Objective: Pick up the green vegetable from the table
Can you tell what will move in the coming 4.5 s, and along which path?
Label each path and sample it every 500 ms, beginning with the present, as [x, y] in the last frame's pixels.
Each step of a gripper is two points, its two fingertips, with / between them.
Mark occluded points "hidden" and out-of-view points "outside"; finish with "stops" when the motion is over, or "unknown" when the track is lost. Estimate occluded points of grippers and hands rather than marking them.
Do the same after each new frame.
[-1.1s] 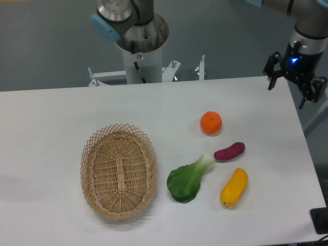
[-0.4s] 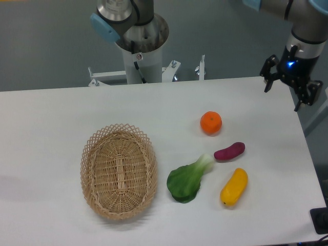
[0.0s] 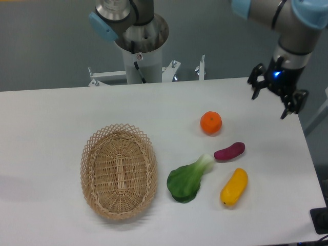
green bok choy: [188, 180] [188, 180] [188, 180] [188, 180] [188, 180] [188, 180] [188, 181] [194, 181] [198, 177] [195, 174]
gripper: [281, 115]/[255, 97] [256, 136]/[230, 120] [225, 155]/[202, 139] [214, 162]/[193, 147] [211, 164]/[191, 148] [212, 167]/[194, 154] [207, 165]/[198, 158] [214, 163]/[206, 157] [221, 162]/[212, 156] [215, 156]/[204, 151]

